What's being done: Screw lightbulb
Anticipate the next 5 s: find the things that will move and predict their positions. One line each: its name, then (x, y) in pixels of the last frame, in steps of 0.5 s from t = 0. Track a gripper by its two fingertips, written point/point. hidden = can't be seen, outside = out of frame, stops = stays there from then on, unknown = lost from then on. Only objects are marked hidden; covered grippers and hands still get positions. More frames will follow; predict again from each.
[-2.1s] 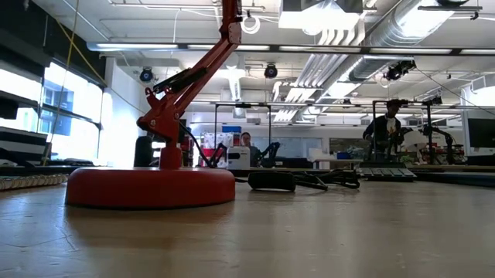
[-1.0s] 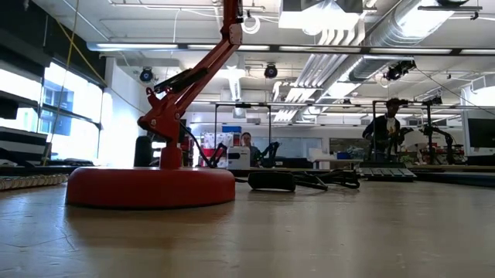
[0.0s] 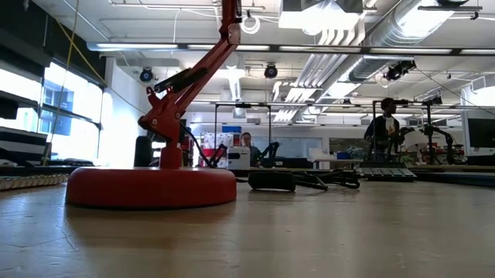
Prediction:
red desk lamp: (167, 139) (161, 145) (157, 149) stops

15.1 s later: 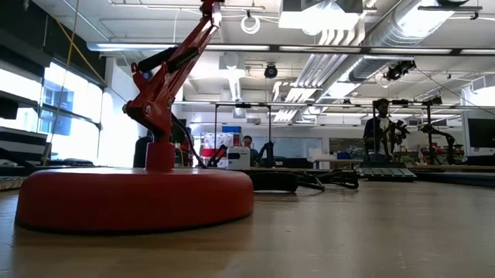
red desk lamp: (148, 155) (142, 158) (142, 158) (142, 158) (142, 158) (142, 158) (142, 158) (142, 158) (140, 158) stops

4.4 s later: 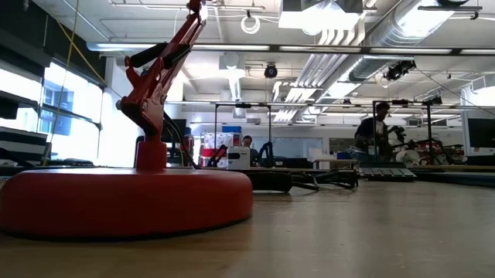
red desk lamp: (137, 159) (138, 161) (137, 163) (133, 165) (129, 167) (128, 169) (127, 162) (133, 169) (139, 180) stops

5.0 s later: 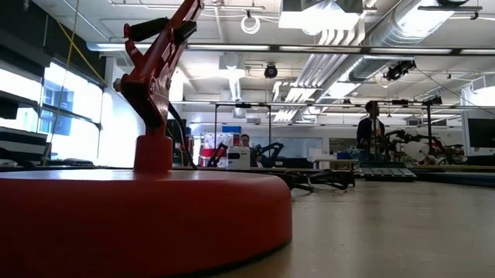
red desk lamp: (139, 180) (139, 180) (139, 180) (139, 180) (139, 180) (141, 178) (151, 173) (194, 154) (206, 145) (210, 142) (212, 141)
black robot gripper: outside outside outside outside outside outside (59, 200)/(84, 195) (167, 194)/(180, 191) (186, 200)/(195, 198) (186, 191)/(193, 189) outside

